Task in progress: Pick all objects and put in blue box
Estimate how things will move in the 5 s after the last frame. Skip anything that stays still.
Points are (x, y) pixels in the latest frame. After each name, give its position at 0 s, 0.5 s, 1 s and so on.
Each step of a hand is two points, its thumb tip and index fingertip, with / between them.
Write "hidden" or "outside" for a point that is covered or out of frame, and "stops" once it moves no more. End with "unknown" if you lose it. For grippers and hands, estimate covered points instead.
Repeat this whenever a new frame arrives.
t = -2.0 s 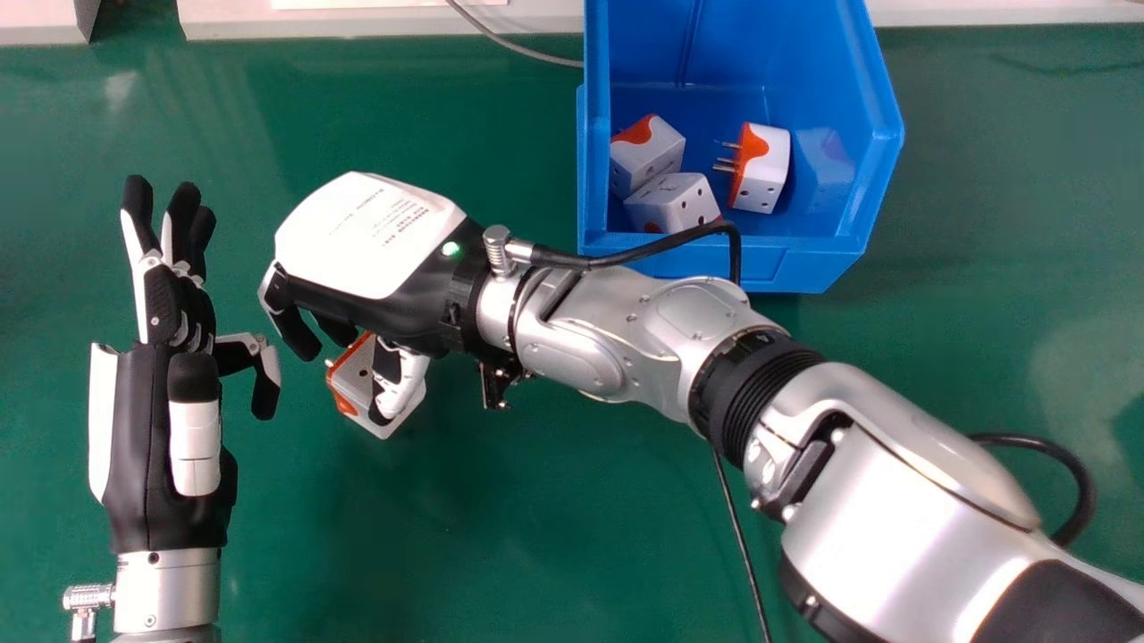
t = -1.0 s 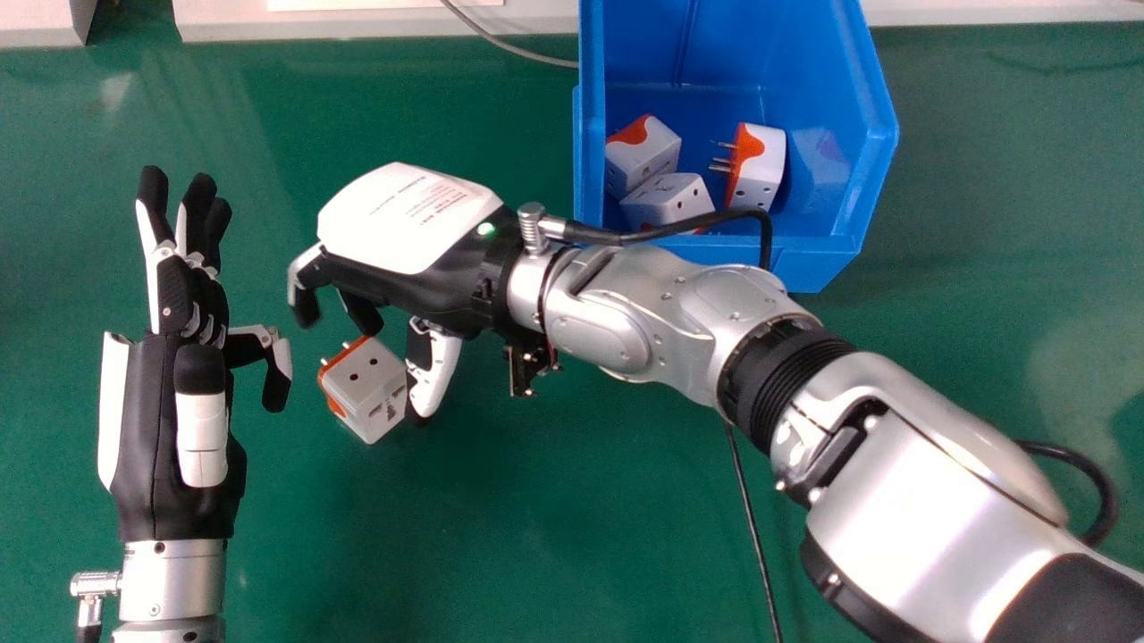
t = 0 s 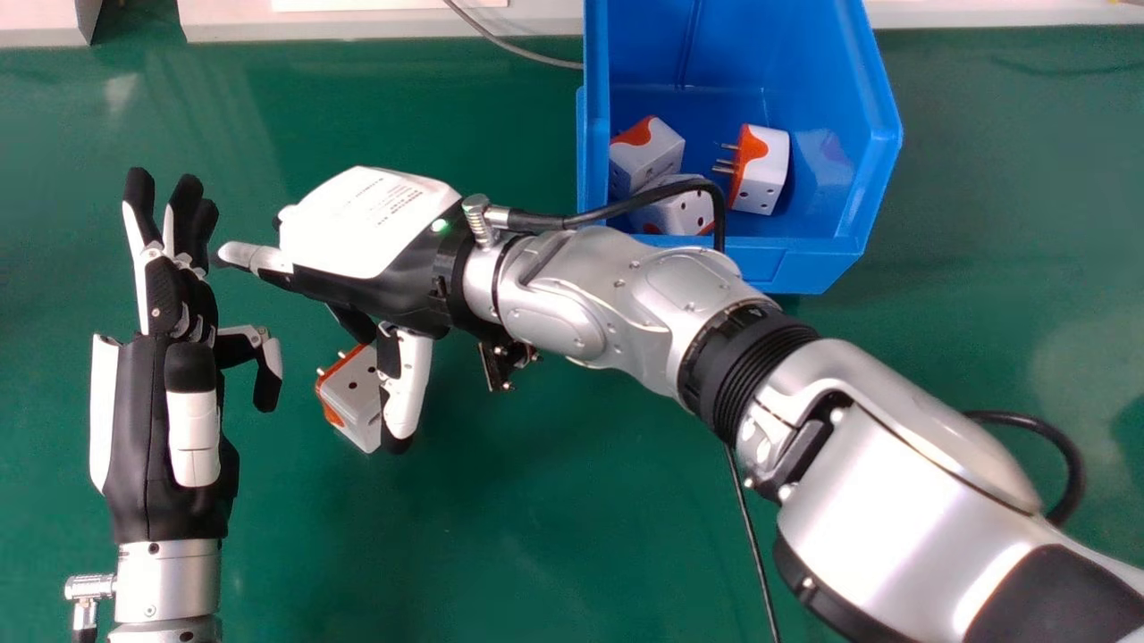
white and orange plug adapter: (363, 397) (372, 395) (374, 395) (374, 395) (374, 395) (374, 395) (374, 395) (375, 410) (382, 427) (403, 434) (405, 435)
right robot hand: (397, 445)/(213, 259) (431, 405)/(268, 216) (434, 391)/(270, 211) (425, 445)/(252, 273) (432, 488)/(247, 322) (438, 505)/(255, 340) (456, 507)/(276, 356) (459, 501)/(299, 395) (453, 494)/(319, 433) (429, 494)/(332, 445) (428, 500)/(338, 451)

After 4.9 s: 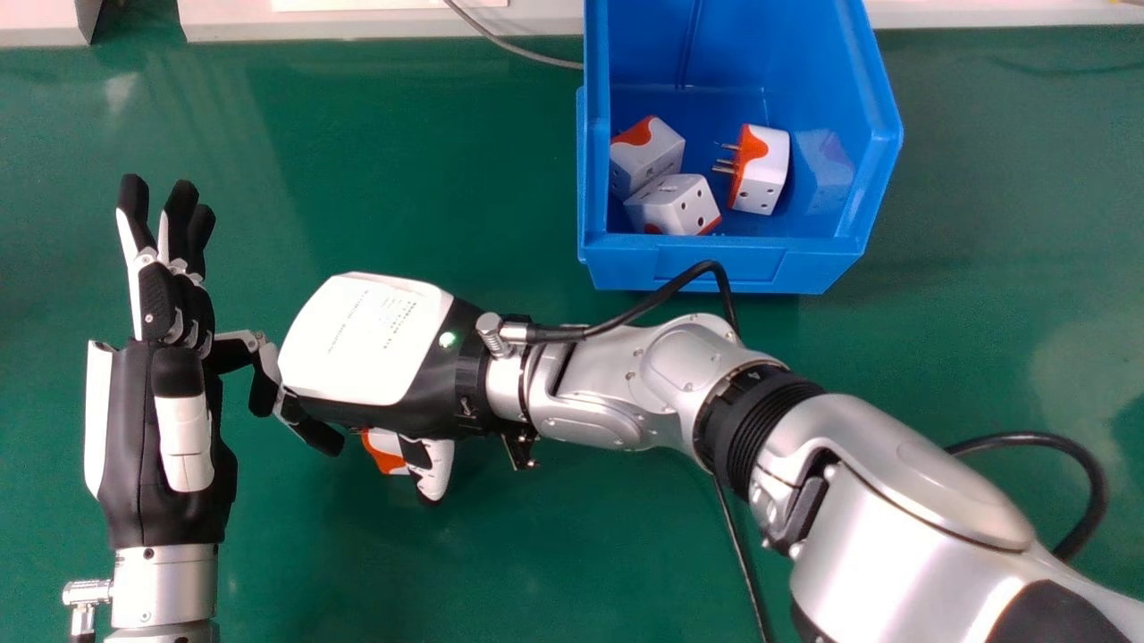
white and orange plug adapter: (404, 434) (426, 422) (478, 377) (493, 366) stops
left robot hand: (175, 355)/(132, 180) (188, 353)/(143, 179) (204, 350)/(159, 178) (211, 347)/(170, 174) (213, 347)/(172, 175) (208, 347)/(166, 174) (203, 347)/(159, 174) stops
right robot hand: (427, 498)/(336, 448) (443, 484)/(356, 437) (468, 399)/(382, 354) (469, 344)/(379, 291) (489, 347)/(386, 285) (506, 382)/(367, 298) (522, 418)/(348, 311) (536, 448)/(335, 324) (547, 457)/(349, 336) (553, 454)/(369, 353) (556, 443)/(395, 373)

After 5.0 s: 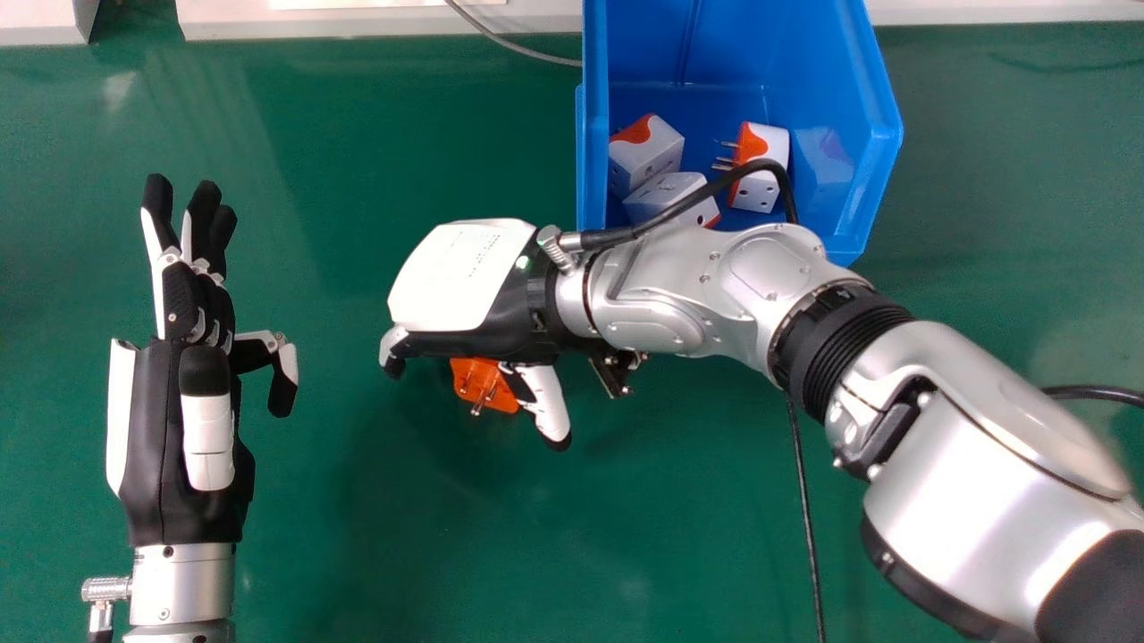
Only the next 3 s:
white and orange plug adapter: (493, 366) (504, 368) (515, 370) (526, 372) (534, 370) (543, 369) (549, 368)
left robot hand: (204, 354)/(157, 180) (207, 349)/(161, 176) (210, 345)/(164, 172) (213, 341)/(168, 168) (222, 336)/(182, 166) (231, 330)/(196, 164) (236, 327)/(204, 163)
right robot hand: (556, 443)/(395, 373) (549, 435)/(419, 376) (542, 427)/(443, 379) (534, 420)/(467, 382) (541, 374)/(473, 314) (547, 328)/(480, 245) (551, 300)/(484, 204)

